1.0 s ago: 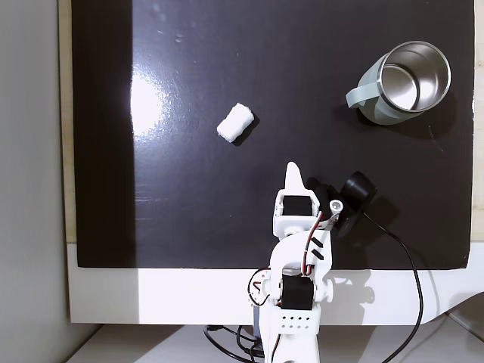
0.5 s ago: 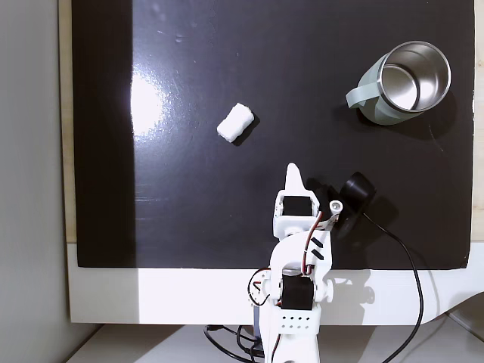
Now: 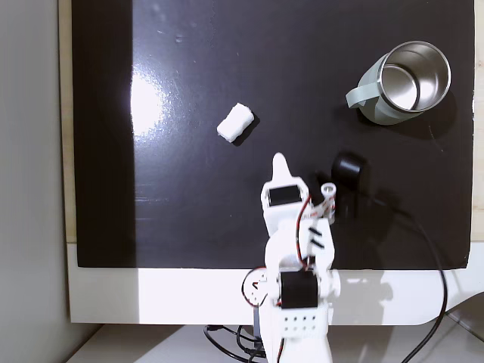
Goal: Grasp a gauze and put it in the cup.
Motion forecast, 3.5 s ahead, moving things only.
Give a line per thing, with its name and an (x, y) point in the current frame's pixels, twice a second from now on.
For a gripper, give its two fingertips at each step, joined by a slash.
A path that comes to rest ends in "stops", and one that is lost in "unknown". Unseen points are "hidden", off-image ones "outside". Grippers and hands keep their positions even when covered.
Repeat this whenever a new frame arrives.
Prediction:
white gauze roll: (235, 123) (235, 123) (235, 123) hidden hidden hidden hidden (405, 82)
gripper: (283, 163)/(282, 158) (272, 140)/(264, 113) (260, 132)/(248, 106) (245, 129)/(232, 106) (243, 128)/(241, 124) (307, 90)/(307, 83) (416, 90)/(418, 83) (422, 83)/(423, 77)

